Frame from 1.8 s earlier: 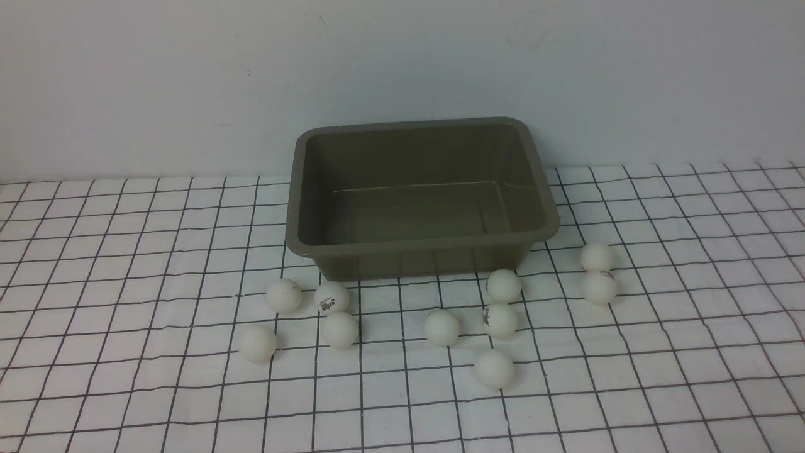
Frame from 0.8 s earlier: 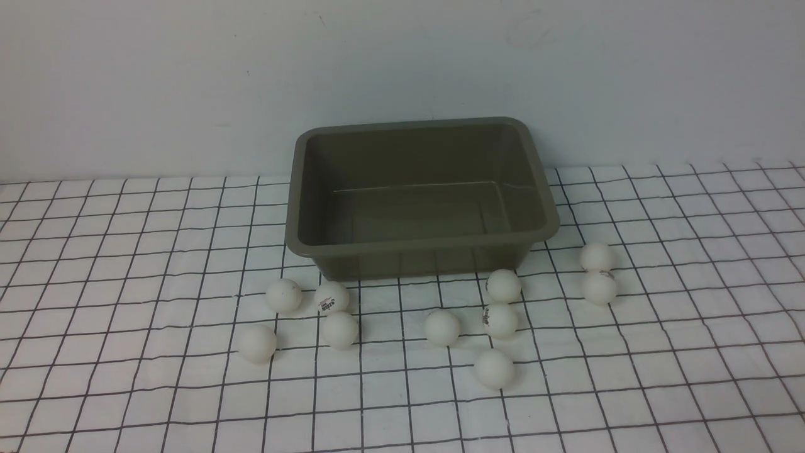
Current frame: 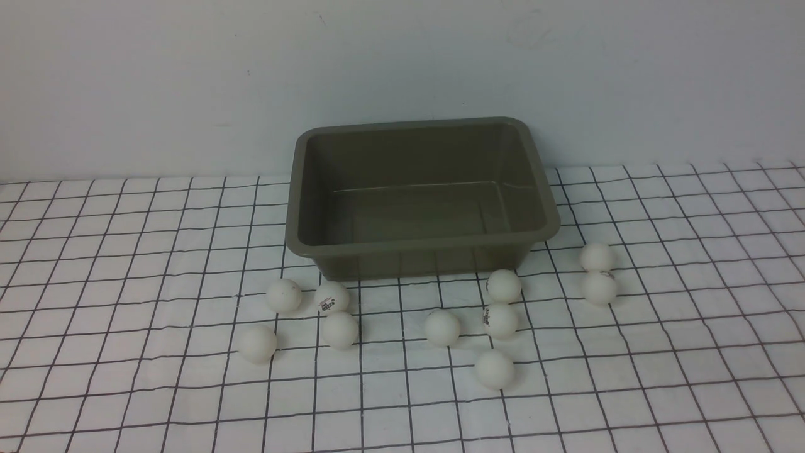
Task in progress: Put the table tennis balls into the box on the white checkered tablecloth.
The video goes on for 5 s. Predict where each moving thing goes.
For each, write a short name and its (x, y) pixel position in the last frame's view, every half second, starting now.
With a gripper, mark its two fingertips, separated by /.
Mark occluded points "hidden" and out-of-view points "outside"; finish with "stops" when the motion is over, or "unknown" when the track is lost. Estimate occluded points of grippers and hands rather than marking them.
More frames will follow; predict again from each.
robot's right gripper: outside (799, 313)/(799, 313) (718, 243)/(719, 243) (653, 260)/(672, 259) (600, 251)/(641, 244) (586, 267)/(630, 258) (579, 283)/(620, 274) (576, 284)/(615, 276) (579, 285)/(613, 278) (584, 288)/(613, 281) (586, 291)/(616, 285)

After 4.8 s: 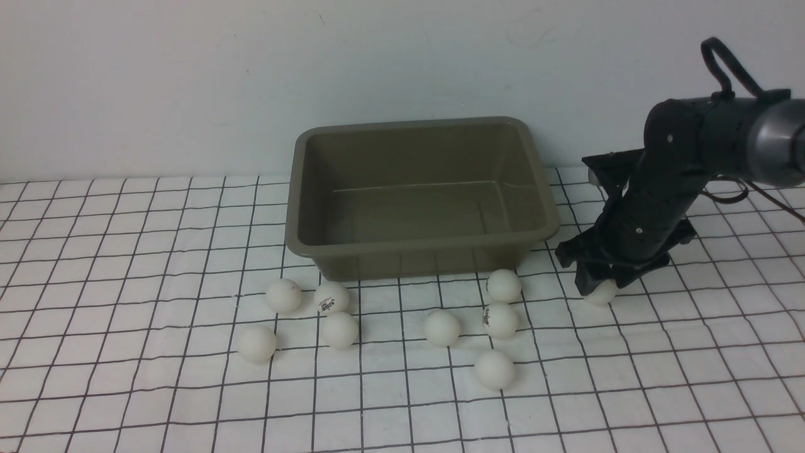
white table tennis ball: (599, 288) (595, 264) (576, 238) (492, 205) (461, 207) (443, 203) (423, 202) (417, 203) (420, 205) (428, 204) (429, 204)
white table tennis ball: hidden hidden (597, 258) (597, 258) (597, 258) (597, 258) (597, 258) (601, 224) (607, 166) (499, 163) (450, 247)
robot's right gripper: (584, 288)/(613, 281) (596, 304)/(625, 297) (556, 231)/(586, 224) (470, 173)/(496, 164) (490, 137)/(530, 120) (613, 182)/(659, 174) (578, 250)/(620, 242) (579, 263)/(607, 257) (596, 200)/(625, 191) (478, 157)/(506, 146) (458, 149)/(498, 131)

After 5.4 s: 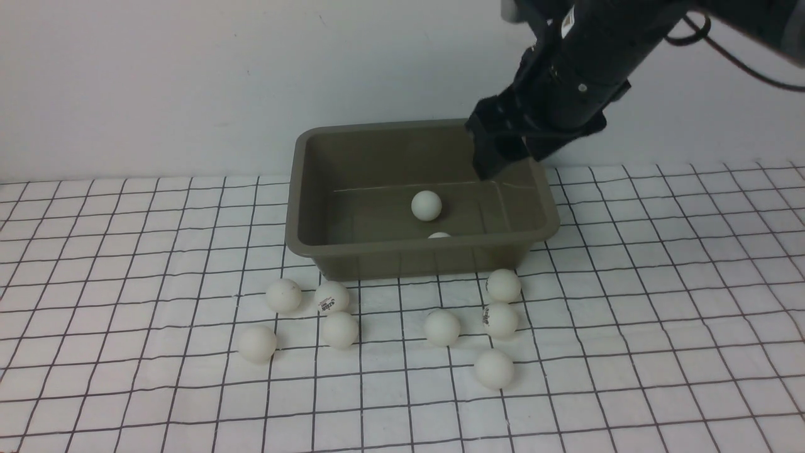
white table tennis ball: (440, 247) (441, 247) (448, 245) (452, 245) (457, 245) (455, 245) (454, 245) hidden hidden hidden hidden
white table tennis ball: (494, 369) (494, 369) (494, 369) (494, 369) (494, 369) hidden hidden (358, 252) (351, 257) hidden (393, 252)
robot's right gripper: (487, 186)/(533, 170) (478, 343)/(520, 319) (475, 362)/(518, 336) (471, 382)/(512, 357) (478, 379)/(507, 361) (490, 372)/(520, 351) (442, 213)/(472, 191) (421, 204)/(456, 170) (459, 206)/(494, 177) (412, 283)/(444, 261) (427, 324)/(459, 302)

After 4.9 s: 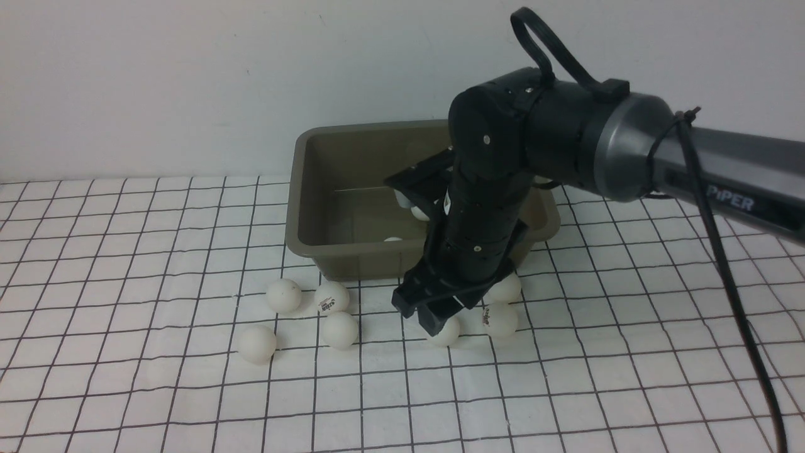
white table tennis ball: (441, 327) (441, 327) (441, 327) (439, 328) hidden hidden hidden (415, 229) (409, 230) (402, 233) (402, 233)
robot's right gripper: (429, 325)/(461, 303) (425, 322)/(453, 299) (425, 335)/(452, 312) (427, 343)/(451, 322) (385, 325)/(411, 305) (379, 166)/(405, 143) (390, 192)/(416, 169) (409, 132)/(455, 110) (471, 53)/(524, 32) (525, 264)/(576, 250) (485, 307)/(530, 299)

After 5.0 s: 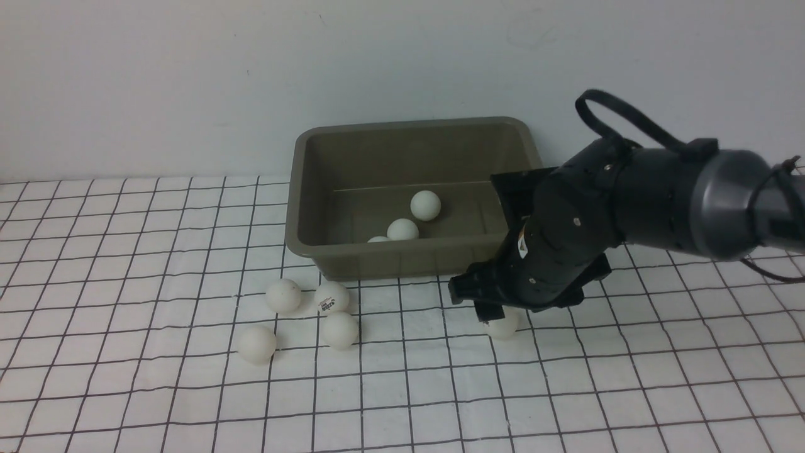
white table tennis ball: (501, 320) (501, 320) (501, 320) (498, 313) (495, 306) (492, 299) hidden hidden (468, 219) (455, 206) (453, 205)
robot's right gripper: (485, 307)/(530, 299) (482, 298)/(525, 292) (489, 300)/(533, 295) (481, 315)/(523, 310) (483, 323)/(517, 319) (471, 313)/(505, 305) (480, 161)/(516, 154) (466, 189)/(499, 178) (482, 177)/(518, 165) (517, 143)/(557, 128) (536, 110)/(576, 100)

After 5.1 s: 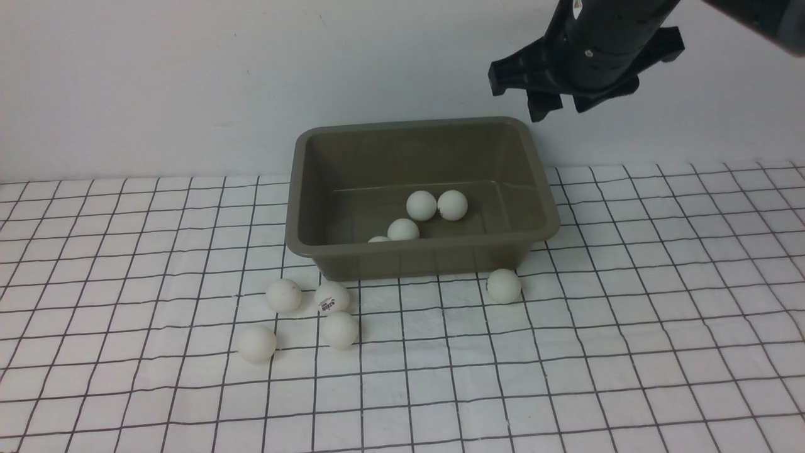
robot's right gripper: (537, 109)/(576, 101) (547, 104)/(586, 95) (552, 136)/(591, 121) (544, 301)/(580, 292) (483, 307)/(515, 300) (492, 292)/(537, 282) (494, 282)/(539, 273) (488, 288)/(531, 279) (478, 282)/(521, 273) (485, 288)/(524, 280) (490, 287)/(521, 281)

